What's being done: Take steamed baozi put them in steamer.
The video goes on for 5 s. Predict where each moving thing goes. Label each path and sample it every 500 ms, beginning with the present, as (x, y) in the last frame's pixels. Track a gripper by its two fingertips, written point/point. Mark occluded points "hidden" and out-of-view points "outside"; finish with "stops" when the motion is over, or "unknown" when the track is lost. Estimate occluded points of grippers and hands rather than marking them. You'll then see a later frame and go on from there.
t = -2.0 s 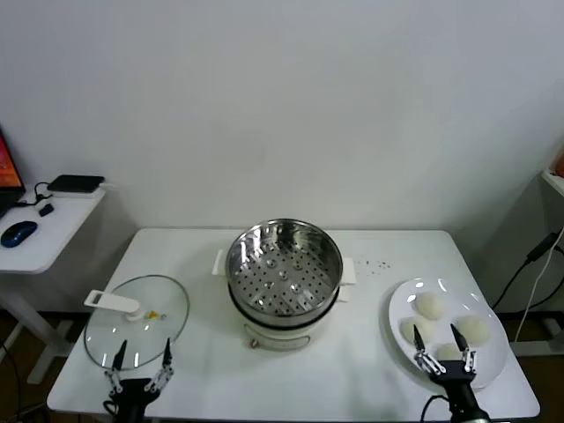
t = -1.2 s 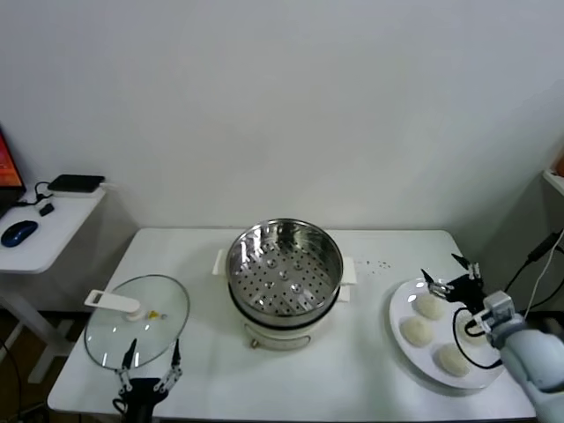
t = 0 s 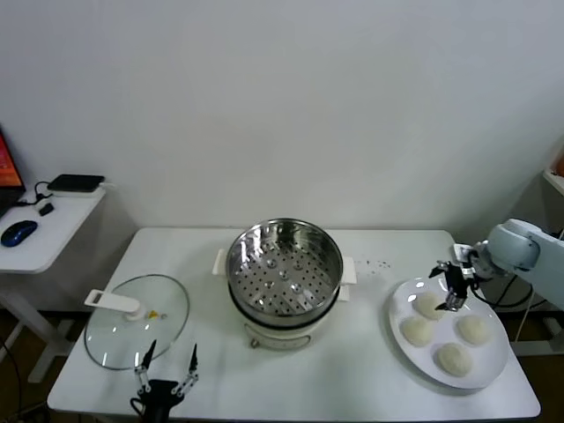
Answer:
white baozi: (430, 306) (430, 306) (430, 306) (429, 305) (430, 301) (417, 274) (359, 229) (320, 231) (287, 245) (284, 253) (284, 255)
robot's left gripper: (155, 337)/(194, 340) (149, 341)/(188, 345) (147, 345)/(187, 349) (149, 345)/(188, 350) (148, 346)/(187, 350) (147, 344)/(187, 349) (145, 342)/(185, 348) (139, 343)/(179, 347) (139, 344)/(179, 348) (138, 344)/(179, 347) (133, 346)/(175, 350)
robot's right gripper: (434, 279)/(440, 310) (432, 277)/(441, 306) (431, 286)/(441, 315) (429, 290)/(438, 315) (431, 286)/(440, 309) (412, 256)/(425, 280) (343, 206)/(362, 229) (283, 218)/(308, 231) (276, 240)/(301, 248) (270, 242)/(299, 251) (289, 217)/(319, 232)

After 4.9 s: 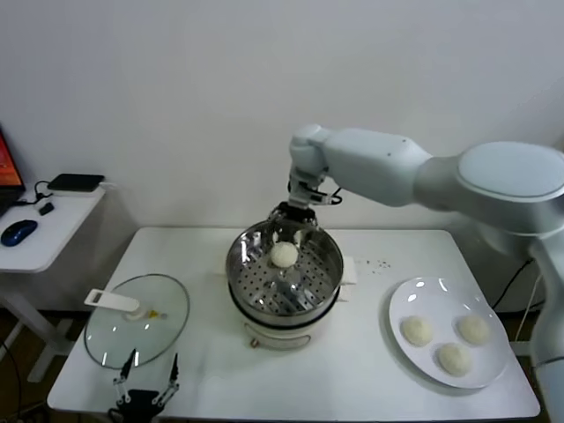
white baozi: (417, 330) (417, 330) (417, 330) (417, 330) (417, 330) (415, 329) (405, 300) (350, 260) (305, 252) (272, 264) (252, 273)
robot's right gripper: (280, 224)/(311, 237) (361, 214)/(379, 242) (416, 276)/(425, 309) (420, 306)/(429, 338) (416, 314)/(425, 347) (416, 314)/(423, 342) (405, 282)/(414, 310) (353, 236)/(359, 265) (283, 232)/(288, 260) (258, 250)/(262, 277) (251, 253)/(257, 283)

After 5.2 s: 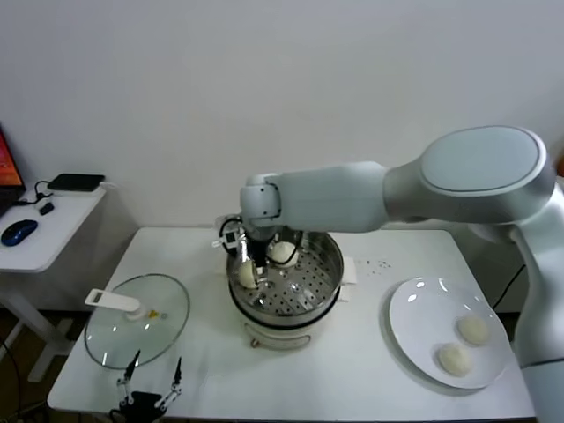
white baozi: (454, 359) (454, 359) (454, 359) (454, 359) (454, 359) (455, 359) (435, 329) (403, 279) (336, 255) (309, 264) (294, 280)
robot's left gripper: (139, 347)/(179, 354) (141, 348)/(181, 355) (144, 351)/(183, 358) (145, 355)/(184, 362) (148, 355)/(187, 363) (147, 355)/(186, 362) (146, 354)/(185, 361) (144, 354)/(183, 361) (143, 353)/(182, 360) (141, 353)/(180, 359) (138, 355)/(177, 361)
robot's right gripper: (256, 250)/(263, 281) (335, 230)/(348, 261) (425, 274)/(444, 307) (450, 326)/(470, 362) (453, 337)/(471, 373) (452, 338)/(467, 370) (448, 339)/(461, 364) (406, 265)/(423, 287) (324, 234)/(349, 249) (278, 262)/(305, 270) (266, 283)/(293, 290)

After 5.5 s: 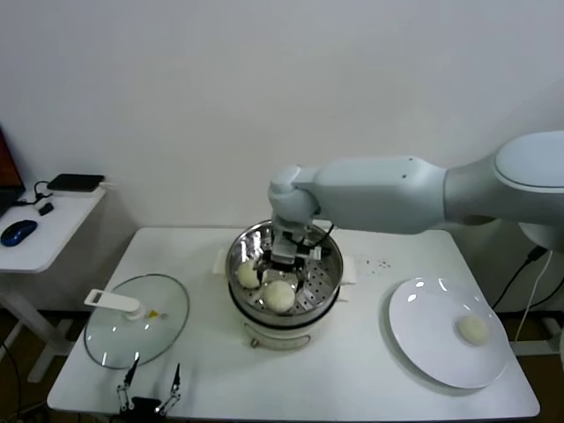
white baozi: (473, 330) (473, 330) (473, 330) (473, 330) (473, 330) (473, 330) (471, 325) (458, 303) (396, 260) (344, 250) (312, 260)
robot's left gripper: (138, 354)/(178, 360) (140, 353)/(179, 360) (141, 353)/(180, 360) (142, 357)/(181, 364) (145, 358)/(184, 365) (148, 358)/(186, 366) (149, 357)/(187, 364) (149, 353)/(187, 361) (148, 348)/(186, 356) (144, 346)/(183, 354) (142, 347)/(181, 354)
robot's right gripper: (263, 279)/(299, 289) (322, 235)/(352, 255) (413, 246)/(436, 274) (461, 286)/(481, 317) (473, 309)/(492, 342) (473, 315)/(491, 348) (474, 318)/(485, 339) (459, 295)/(469, 313) (402, 249)/(411, 268) (339, 231)/(345, 250) (317, 249)/(322, 266)

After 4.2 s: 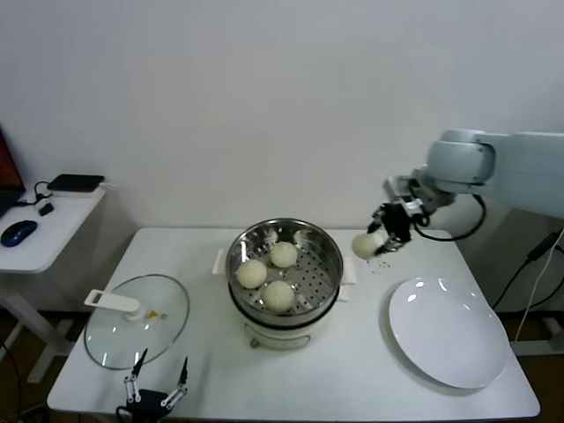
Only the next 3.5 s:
white baozi: (368, 245) (328, 254) (311, 264) (310, 272) stops
robot's right gripper: (374, 236)/(381, 256) (325, 235)/(330, 254) (315, 255)/(321, 273) (312, 253)/(320, 280) (329, 226)/(334, 258) (343, 193)/(328, 223) (351, 180)/(321, 203) (404, 262)/(369, 268)

